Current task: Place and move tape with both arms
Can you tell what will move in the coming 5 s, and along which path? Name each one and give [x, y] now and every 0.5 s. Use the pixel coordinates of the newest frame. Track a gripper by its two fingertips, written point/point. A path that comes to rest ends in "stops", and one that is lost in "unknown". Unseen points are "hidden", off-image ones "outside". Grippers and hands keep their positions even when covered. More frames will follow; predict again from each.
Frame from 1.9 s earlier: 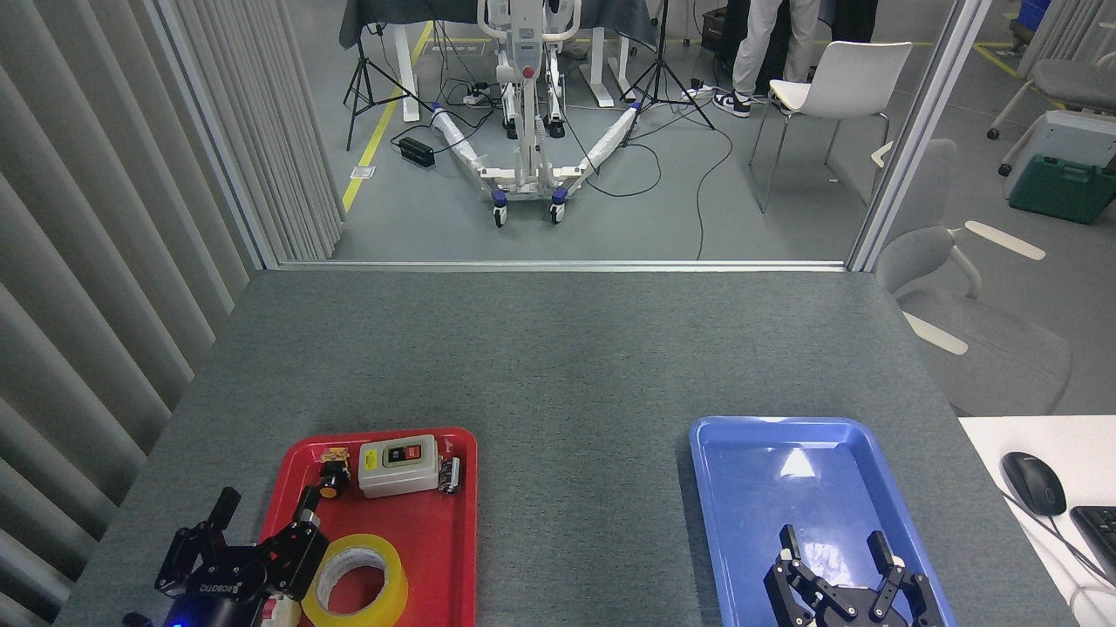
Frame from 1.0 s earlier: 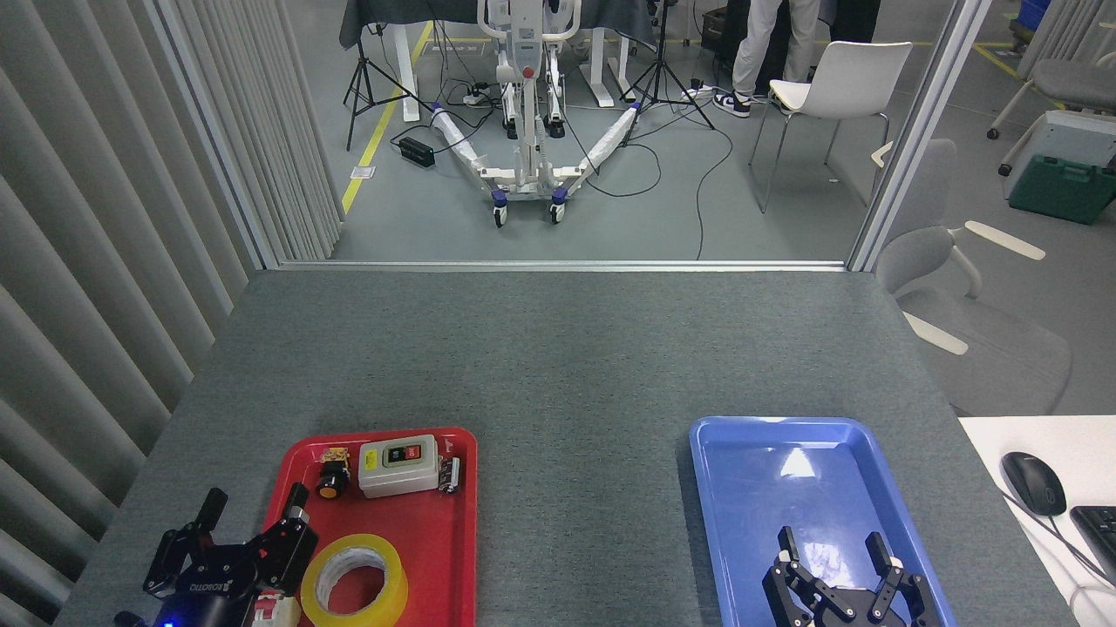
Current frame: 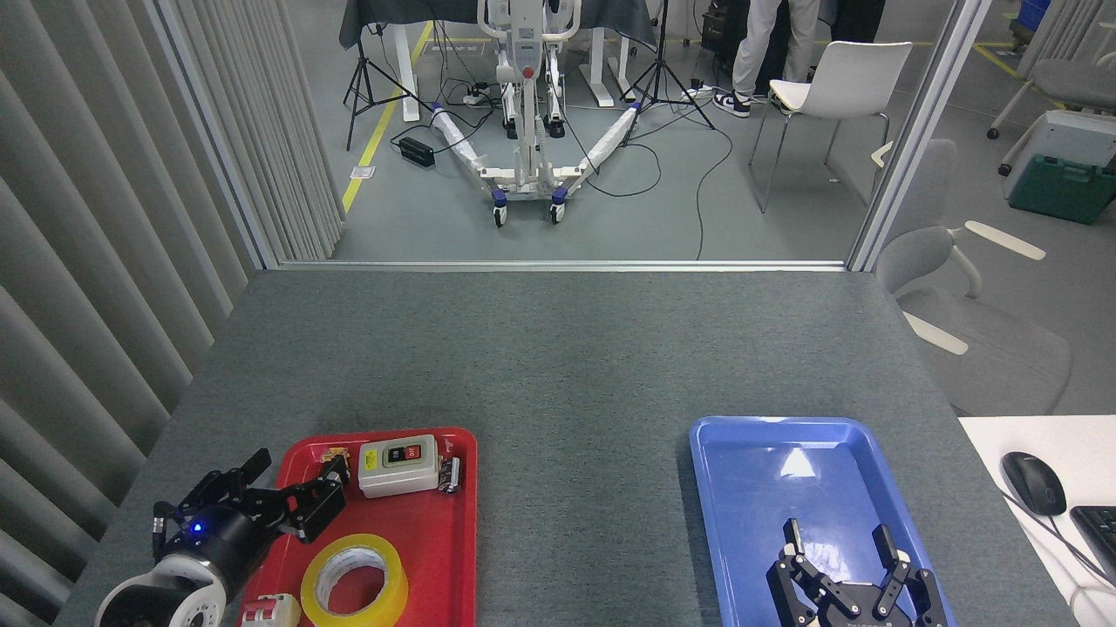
yellow tape roll: [354, 583] [354, 583] [354, 583] [354, 583] [354, 583] [354, 583] [354, 583] [354, 583] [354, 583] [360, 577] [418, 525]
robot's left gripper: [269, 453]/[338, 458] [273, 468]/[340, 487] [278, 446]/[341, 477] [261, 434]/[318, 478] [271, 457]/[310, 520] [321, 474]/[346, 539] [336, 511]/[359, 573] [324, 524]/[347, 573] [327, 543]/[343, 575] [343, 565]/[343, 565] [401, 480]/[401, 480]
robot's right gripper: [875, 525]/[791, 520] [876, 525]/[793, 521] [888, 526]/[804, 520] [909, 530]/[823, 518] [911, 534]/[825, 522] [910, 530]/[824, 519] [911, 528]/[826, 517] [922, 526]/[835, 514] [930, 523]/[841, 511] [948, 526]/[858, 511] [951, 524]/[860, 510]

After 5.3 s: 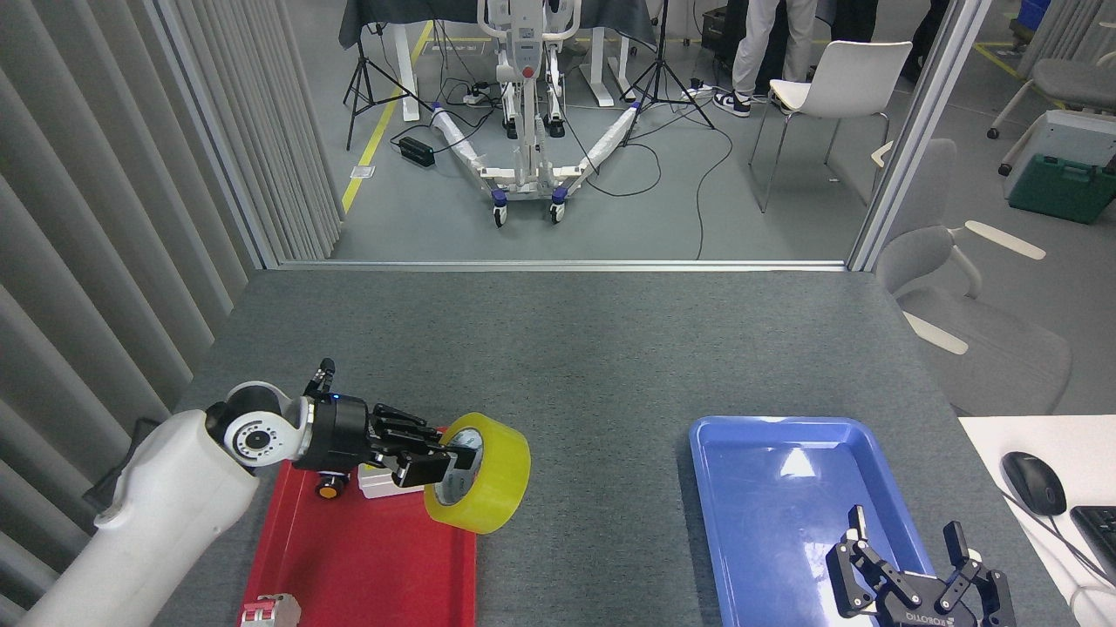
yellow tape roll: [478, 474] [586, 484] [641, 499] [645, 514] stops
robot's left gripper: [477, 452]/[477, 452] [590, 470]/[590, 470] [637, 492]/[637, 492] [639, 504]/[639, 504] stops
robot's right gripper: [948, 521]/[858, 507] [944, 520]/[854, 506] [944, 519]/[854, 506] [944, 520]/[854, 506] [946, 519]/[856, 506] [953, 518]/[862, 505] [951, 514]/[860, 501] [923, 510]/[835, 508] [852, 523]/[787, 559] [791, 530]/[743, 592] [711, 522]/[669, 589]

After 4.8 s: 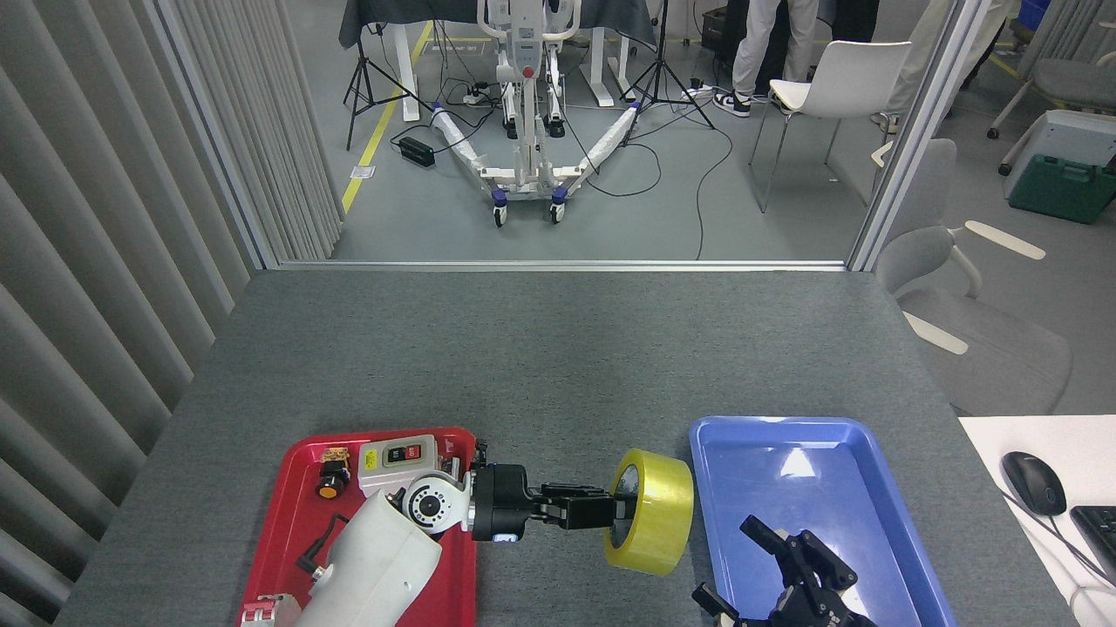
yellow tape roll: [649, 512] [649, 512] [650, 522] [715, 524] [804, 520] [862, 521] [838, 521] [814, 538] stops
robot's left gripper: [643, 502]/[643, 502] [643, 502]/[643, 502] [631, 503]/[648, 514] [601, 487]/[622, 498] [465, 441]/[487, 446] [309, 457]/[365, 451] [246, 448]/[321, 448] stops
robot's right gripper: [740, 520]/[696, 585] [673, 534]/[642, 586] [641, 562]/[641, 562] [665, 577]/[665, 577] [791, 534]/[791, 534] [840, 533]/[840, 533] [821, 521]/[791, 527] [836, 510]/[773, 524] [927, 446]/[857, 452] [994, 483]/[911, 477] [993, 499]/[906, 490]

